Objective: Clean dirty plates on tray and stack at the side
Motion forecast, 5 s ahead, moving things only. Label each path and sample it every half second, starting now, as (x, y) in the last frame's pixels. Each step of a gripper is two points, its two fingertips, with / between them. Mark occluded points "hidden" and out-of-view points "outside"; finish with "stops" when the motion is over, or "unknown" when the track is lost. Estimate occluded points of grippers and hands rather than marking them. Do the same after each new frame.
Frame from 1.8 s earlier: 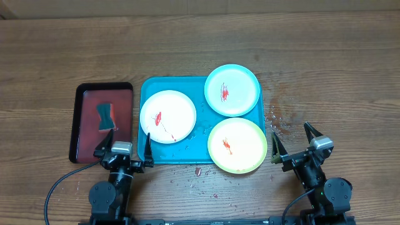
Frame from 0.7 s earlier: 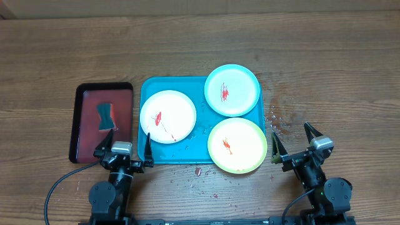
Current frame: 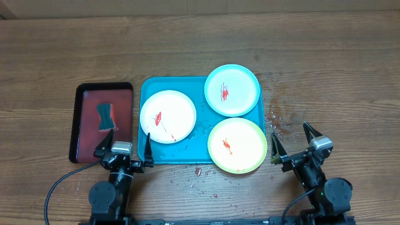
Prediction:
robot's left gripper: (114, 131)/(148, 134) (109, 130)/(145, 135) (99, 126)/(139, 132) (105, 109)/(143, 118) (135, 105)/(165, 106) (108, 86)/(143, 81) (86, 87)/(123, 80) (66, 95)/(103, 83) (76, 95)/(102, 89) (91, 103)/(109, 100) (89, 114)/(101, 111)
robot's right gripper: (272, 134)/(303, 124) (264, 140)/(292, 127) (270, 137)/(300, 121) (268, 102)/(299, 97) (246, 80)/(267, 83) (220, 85)/(237, 87) (202, 105)/(211, 106) (193, 117)/(201, 117) (193, 117)/(196, 117) stops

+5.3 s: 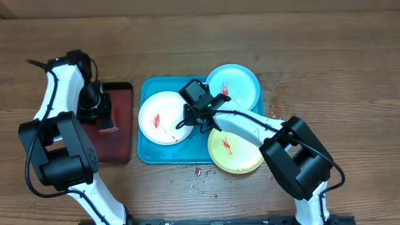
green and pink sponge: (106, 117) (106, 117) (106, 117) (106, 117) (107, 120) (115, 106) (135, 103) (158, 114) (182, 126) (161, 119) (163, 116)
robot's left gripper: (98, 124)/(109, 122) (99, 114)/(108, 112) (106, 119)/(109, 118) (107, 119)/(107, 119) (107, 120)/(107, 120) (107, 94)/(107, 94) (154, 97)/(154, 97) (165, 114)/(165, 114) (188, 126)/(188, 126) (152, 117)/(152, 117) (182, 106)/(182, 106)

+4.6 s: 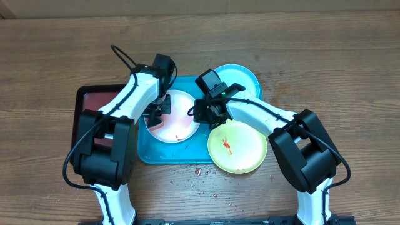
white plate: (173, 116) (173, 117) (173, 118) (173, 118) (173, 117) (174, 117) (173, 118) (173, 119) (174, 121) (181, 118) (185, 101)
green and pink sponge: (156, 117) (166, 116) (166, 121) (176, 118) (167, 118) (181, 119) (160, 118) (149, 99) (139, 77) (107, 77) (103, 94)
robot's left gripper: (153, 114)/(153, 114) (184, 106)/(184, 106) (150, 120)/(150, 120) (188, 120)/(188, 120) (157, 110)/(157, 110) (187, 121)/(187, 121) (156, 113)/(156, 113) (167, 119)/(167, 119) (137, 74)/(137, 74) (90, 72)/(90, 72) (103, 93)/(103, 93)
robot's right gripper: (202, 118)/(202, 118) (203, 119)/(203, 119) (202, 119)/(202, 119) (202, 119)/(202, 119) (202, 119)/(202, 119) (202, 119)/(202, 119) (202, 119)/(202, 119) (202, 121)/(202, 121) (203, 123)/(203, 123) (208, 116)/(208, 116) (216, 99)/(216, 99)

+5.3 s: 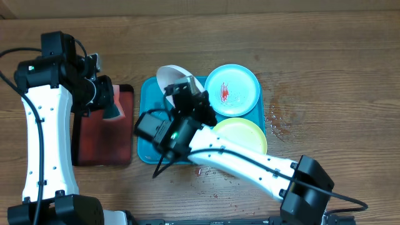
white plate: (181, 89) (178, 95) (175, 102) (168, 129) (168, 131) (167, 129) (169, 123) (173, 119) stops
green and pink sponge: (113, 103) (113, 103) (113, 101) (113, 101) (113, 100) (113, 99) (122, 98) (147, 104) (162, 120) (161, 123) (163, 128)
robot's left gripper: (111, 102)/(111, 102) (111, 100)/(111, 100) (111, 100)/(111, 100) (111, 100)/(111, 100) (111, 98)/(111, 98) (111, 98)/(111, 98) (113, 96)/(113, 96) (155, 98)/(155, 98) (160, 124)/(160, 124) (169, 124)/(169, 124) (154, 121)/(154, 121)
robot's right gripper: (209, 94)/(209, 94) (206, 92)/(206, 92) (203, 106)/(203, 106) (192, 132)/(202, 132) (184, 109)/(194, 104) (190, 113)/(191, 113) (203, 123)/(203, 123) stops

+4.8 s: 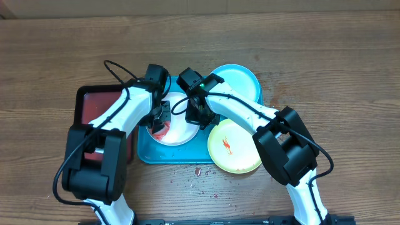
white plate: (173, 119) (173, 119) (171, 118) (170, 117) (173, 119) (174, 117) (183, 110) (187, 95) (190, 84) (215, 81) (246, 75)
green and pink sponge: (161, 126) (167, 132) (162, 129) (155, 125) (160, 125) (157, 104) (139, 79) (135, 74) (135, 75) (136, 77) (142, 80)
robot's left gripper: (156, 121)/(156, 121) (169, 134)/(169, 134) (177, 134)/(177, 134) (143, 124)/(143, 124) (173, 134)/(173, 134) (156, 91)/(156, 91) (138, 67)/(138, 67) (135, 68)/(135, 68) (135, 70)/(135, 70) (134, 72)/(135, 72) (142, 76)/(142, 76)
robot's right gripper: (203, 123)/(203, 123) (203, 122)/(203, 122) (202, 122)/(202, 122) (198, 123)/(198, 123) (203, 122)/(203, 122) (202, 122)/(202, 122) (213, 109)/(213, 109) (222, 98)/(222, 98) (214, 93)/(214, 93) (230, 100)/(230, 100) (274, 85)/(274, 85)

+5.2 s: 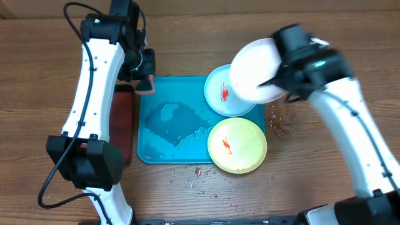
white plate: (260, 71) (309, 96) (299, 110) stops
green and pink sponge: (146, 81) (152, 81) (152, 81) (148, 90) (144, 100) (144, 107) (143, 111) stops
yellow-green plate: (238, 146) (238, 146) (238, 146) (238, 146) (238, 146) (238, 145) (239, 145) (219, 139) (197, 132) (186, 127) (180, 127)
robot's left gripper: (146, 77)/(146, 77) (153, 76)/(154, 76) (153, 76)/(154, 76) (150, 80)/(150, 80) (142, 94)/(142, 94) (139, 94)/(139, 94) (142, 104)/(142, 104) stops
robot's right gripper: (294, 83)/(294, 83) (337, 111)/(337, 112) (320, 124)/(324, 128) (306, 118)/(322, 132) (268, 130)/(285, 135) (267, 137)/(275, 139) (267, 145)/(270, 146) (262, 152)/(262, 152) (222, 136)/(223, 136) (212, 135)/(212, 135) (203, 129)/(213, 130)

